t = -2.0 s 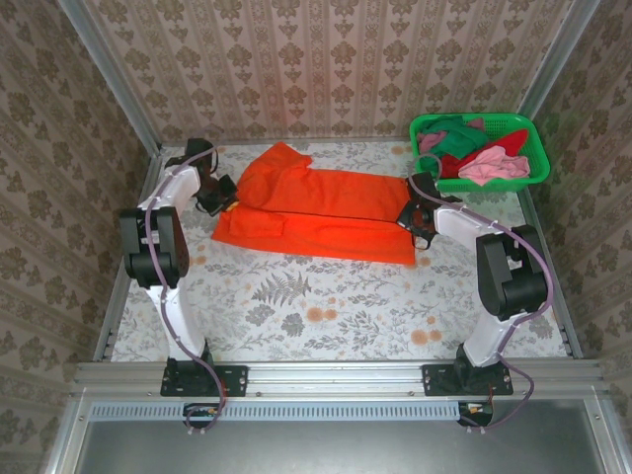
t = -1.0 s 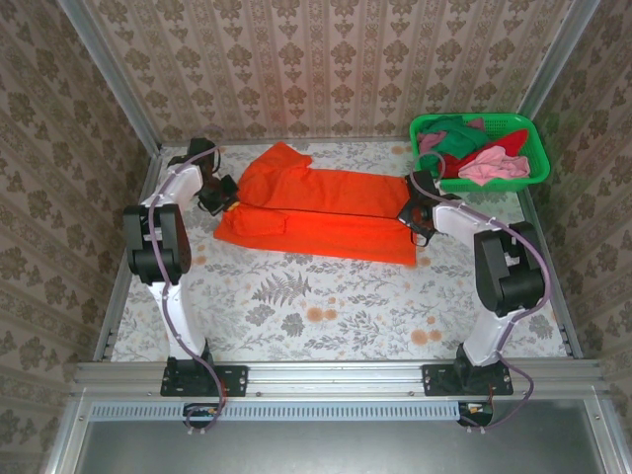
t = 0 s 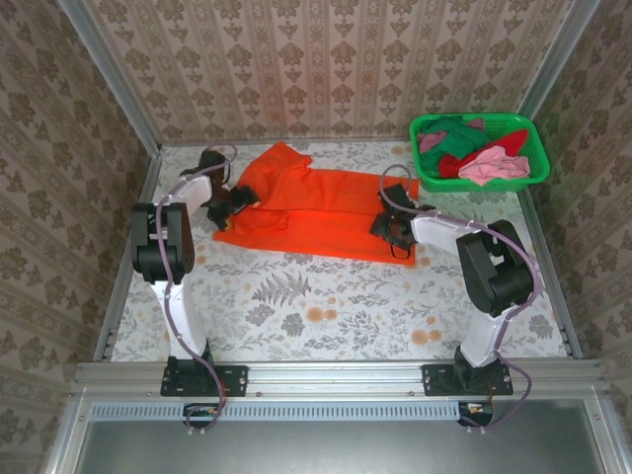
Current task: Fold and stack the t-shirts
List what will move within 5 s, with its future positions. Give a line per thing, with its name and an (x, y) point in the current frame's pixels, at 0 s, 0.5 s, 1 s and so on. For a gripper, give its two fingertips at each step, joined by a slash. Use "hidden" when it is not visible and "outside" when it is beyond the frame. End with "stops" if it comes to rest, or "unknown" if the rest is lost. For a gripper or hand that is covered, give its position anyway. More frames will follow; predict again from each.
orange t-shirt: (313, 208) (315, 228) (316, 239) (316, 249) (317, 257) (317, 263) stops
robot's left gripper: (234, 223)/(254, 206) (228, 257)/(250, 239) (220, 277)/(246, 256) (234, 234)/(256, 214) (236, 257)/(261, 236) (232, 212)/(252, 197) (235, 210)/(249, 202) (240, 219)/(250, 213) (245, 217)/(245, 217) (245, 223)/(245, 223) (245, 223)/(245, 223)
robot's right gripper: (380, 229)/(398, 237) (389, 244)/(407, 253) (394, 253)/(413, 261) (381, 238)/(400, 246) (390, 259)/(409, 267) (387, 240)/(406, 248) (387, 237)/(406, 245) (388, 238)/(407, 246) (397, 228)/(414, 237) (401, 204)/(410, 212) (403, 209)/(413, 217)

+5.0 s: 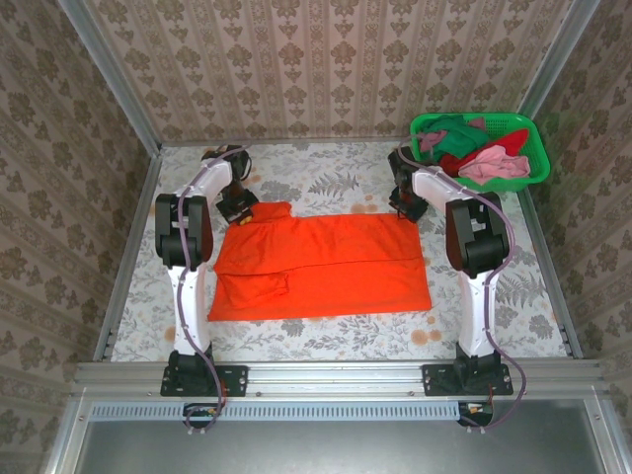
orange t-shirt: (317, 264) (317, 262) (319, 260) (318, 264) (317, 270) (316, 273) (316, 275) stops
robot's left gripper: (245, 223)/(245, 223) (245, 220)/(246, 220) (239, 212)/(239, 211) (226, 211)/(226, 211) (217, 238)/(218, 238) (214, 264)/(214, 264) (216, 286)/(217, 286) (218, 293)/(218, 293) (218, 289)/(219, 289) (214, 278)/(215, 278) (213, 292)/(219, 288)
robot's right gripper: (403, 209)/(413, 217) (406, 212)/(406, 212) (408, 207)/(408, 207) (417, 211)/(417, 211) (426, 238)/(426, 238) (427, 251)/(427, 251) (427, 267)/(427, 267) (423, 271)/(423, 271) (424, 265)/(424, 265) (423, 270)/(423, 270) (415, 274)/(424, 279)

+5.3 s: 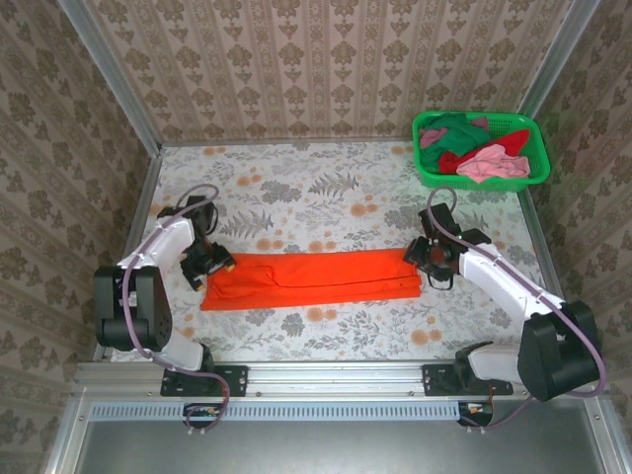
orange t-shirt: (313, 278) (312, 268) (312, 258) (311, 250) (311, 248) (310, 247) (310, 246) (310, 246) (310, 247) (322, 238) (344, 220)
robot's left gripper: (205, 286)/(227, 272) (233, 274)/(237, 271) (249, 224)/(253, 222) (258, 201)/(274, 193) (221, 201)/(252, 184) (203, 251)/(234, 230) (209, 246)/(241, 227) (217, 238)/(249, 220) (214, 243)/(245, 225) (211, 244)/(242, 225) (220, 234)/(251, 218)
robot's right gripper: (411, 258)/(429, 268) (388, 256)/(402, 261) (382, 270)/(396, 274) (362, 273)/(381, 274) (309, 218)/(325, 214) (288, 203)/(295, 204) (302, 195)/(302, 195) (297, 195)/(307, 197) (292, 211)/(297, 210) (301, 207)/(301, 207) (359, 177)/(365, 178)

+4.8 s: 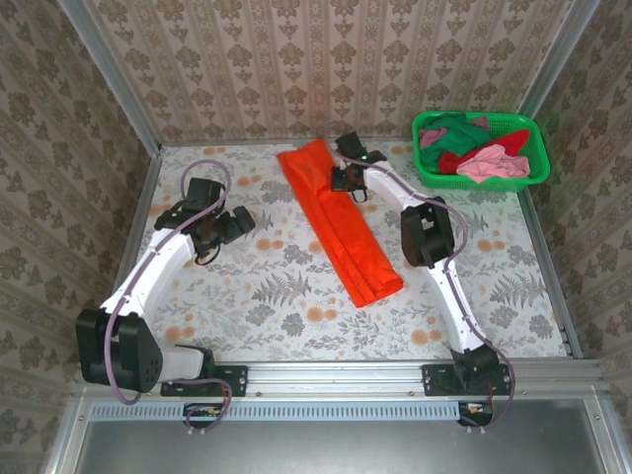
orange t-shirt: (339, 223) (352, 214) (352, 214) (352, 214) (351, 214) (351, 215) (351, 215) (332, 217) stops
robot's left gripper: (214, 243)/(245, 225) (233, 224)/(265, 213) (234, 211)/(267, 206) (234, 210)/(267, 205) (248, 214)/(280, 211) (250, 214)/(281, 212) (274, 206)/(303, 212) (257, 209)/(287, 212) (225, 213)/(255, 209) (217, 220)/(248, 217) (222, 220)/(252, 221)
robot's right gripper: (340, 185)/(340, 185) (355, 183)/(372, 184) (350, 248)/(367, 248) (322, 250)/(338, 249) (340, 245)/(355, 245) (334, 265)/(345, 264) (361, 259)/(370, 259) (319, 270)/(329, 267) (311, 296)/(315, 277) (315, 300)/(316, 287) (318, 295)/(318, 295)

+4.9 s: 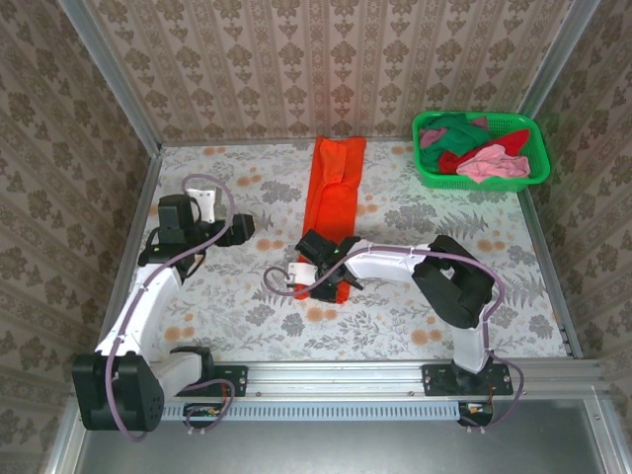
orange t-shirt: (331, 219) (338, 234) (337, 220) (337, 217) (336, 214) (335, 210) (335, 210) (335, 210) (335, 210) (335, 210) (334, 204)
robot's left gripper: (219, 220)/(250, 220) (248, 216)/(272, 235) (263, 226)/(278, 254) (263, 225)/(278, 252) (265, 222)/(279, 249) (270, 222)/(283, 249) (291, 210)/(313, 221) (315, 214)/(330, 215) (319, 221)/(328, 221) (318, 220)/(318, 220) (310, 211)/(310, 211)
robot's right gripper: (315, 292)/(315, 292) (334, 305)/(334, 305) (332, 261)/(332, 261) (336, 226)/(336, 226) (334, 223)/(334, 223) (327, 219)/(336, 203) (360, 202)/(379, 202) (359, 224)/(370, 229) (355, 224)/(358, 226) (353, 223)/(353, 223) (346, 209)/(346, 209)

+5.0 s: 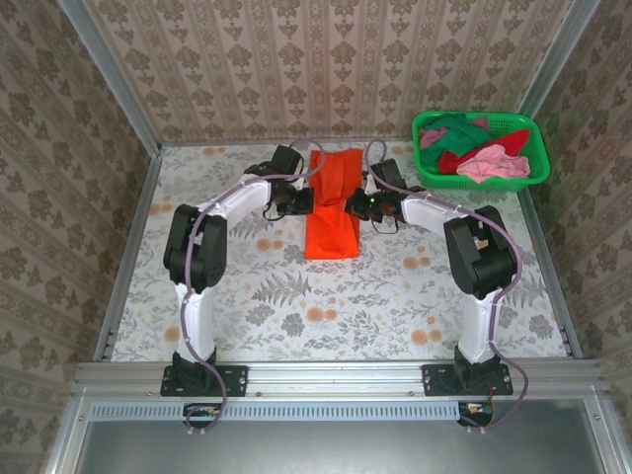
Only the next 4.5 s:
orange t-shirt: (334, 204) (333, 205) (333, 205) (333, 205) (333, 205) (333, 205) (336, 231) (340, 247) (340, 246) (338, 255)
robot's left gripper: (310, 211)/(310, 211) (311, 212)/(311, 212) (309, 212)/(313, 212) (276, 210)/(304, 206) (227, 217)/(259, 216) (226, 214)/(258, 217) (245, 217)/(273, 215) (292, 217)/(306, 213) (308, 229)/(314, 227) (311, 234)/(311, 234)
robot's right gripper: (346, 209)/(346, 209) (351, 216)/(351, 216) (352, 222)/(355, 223) (335, 215)/(357, 208) (318, 262)/(324, 245) (326, 255)/(326, 255) (333, 280)/(333, 280) (343, 294)/(343, 294) (344, 293)/(344, 293) (339, 298)/(339, 298)

